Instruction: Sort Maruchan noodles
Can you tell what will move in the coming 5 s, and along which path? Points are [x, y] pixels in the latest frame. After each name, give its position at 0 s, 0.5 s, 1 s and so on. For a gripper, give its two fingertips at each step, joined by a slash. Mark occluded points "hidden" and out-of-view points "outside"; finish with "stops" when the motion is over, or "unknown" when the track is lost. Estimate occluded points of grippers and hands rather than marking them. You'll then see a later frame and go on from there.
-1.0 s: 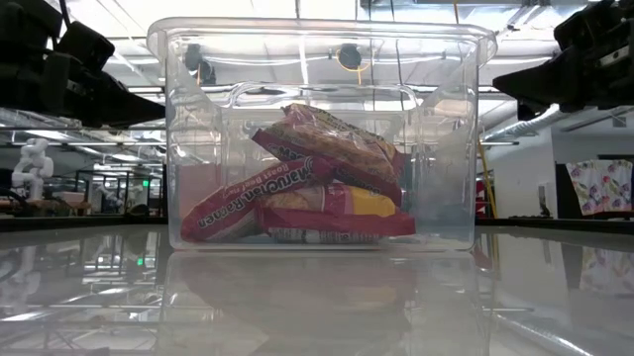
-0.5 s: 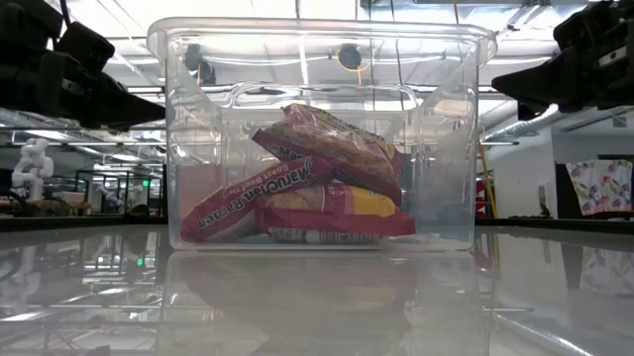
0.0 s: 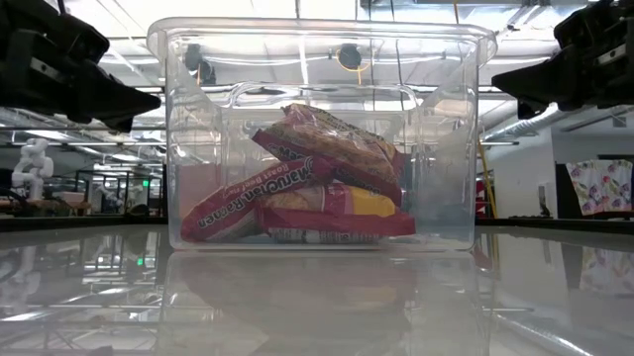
robot's left gripper: [157, 104]/[156, 104] [150, 82]/[150, 82] stops

